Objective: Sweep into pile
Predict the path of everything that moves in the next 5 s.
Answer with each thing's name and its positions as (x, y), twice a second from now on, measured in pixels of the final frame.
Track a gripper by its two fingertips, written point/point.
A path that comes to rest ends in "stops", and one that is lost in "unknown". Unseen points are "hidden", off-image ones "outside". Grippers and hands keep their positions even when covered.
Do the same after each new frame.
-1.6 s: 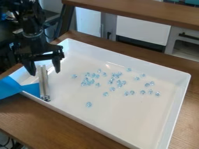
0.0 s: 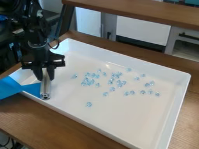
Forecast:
silver metal bar: (45, 82) (57, 81) (73, 80) (99, 84) (127, 88) (126, 82) (110, 70) (88, 81) (76, 94) (89, 94) (115, 94)
small blue beads: (114, 82) (114, 82) (115, 82) (124, 83) (138, 85) (146, 86) (151, 86) (152, 86) stops
black robot gripper: (40, 81)/(52, 80) (52, 79)/(63, 78) (68, 78)/(79, 77) (94, 81)/(105, 80) (121, 85)/(132, 85) (121, 79)/(132, 79) (104, 68)/(116, 67) (83, 78)/(95, 78) (72, 90)/(83, 90) (84, 91)/(95, 90) (109, 90)/(120, 89)

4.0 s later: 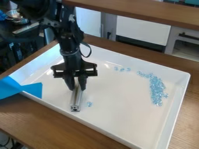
silver metal bar: (76, 94) (89, 94) (115, 94) (139, 93) (153, 89) (157, 75) (108, 51) (96, 68) (107, 73) (118, 79) (129, 84)
small blue beads: (152, 86) (153, 86) (153, 86) (154, 86) (157, 86) (160, 87) (160, 87) (160, 87) (160, 87) stops
black robot gripper: (72, 90)/(83, 90) (84, 91)/(95, 90) (109, 90)/(120, 89) (132, 89)/(143, 87) (146, 85)/(158, 82) (150, 71)/(162, 68) (101, 50)/(113, 47) (91, 66)/(101, 66) (102, 71)/(112, 71) (113, 76)/(123, 76) (124, 81)/(135, 81)

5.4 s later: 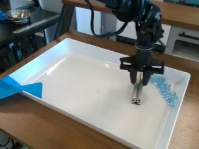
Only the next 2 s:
silver metal bar: (138, 88) (145, 79) (115, 64) (68, 71) (44, 79)
black robot gripper: (133, 84)/(145, 86) (139, 76)/(151, 77) (111, 63)/(122, 62) (62, 68)/(74, 67) (38, 76)/(49, 76)

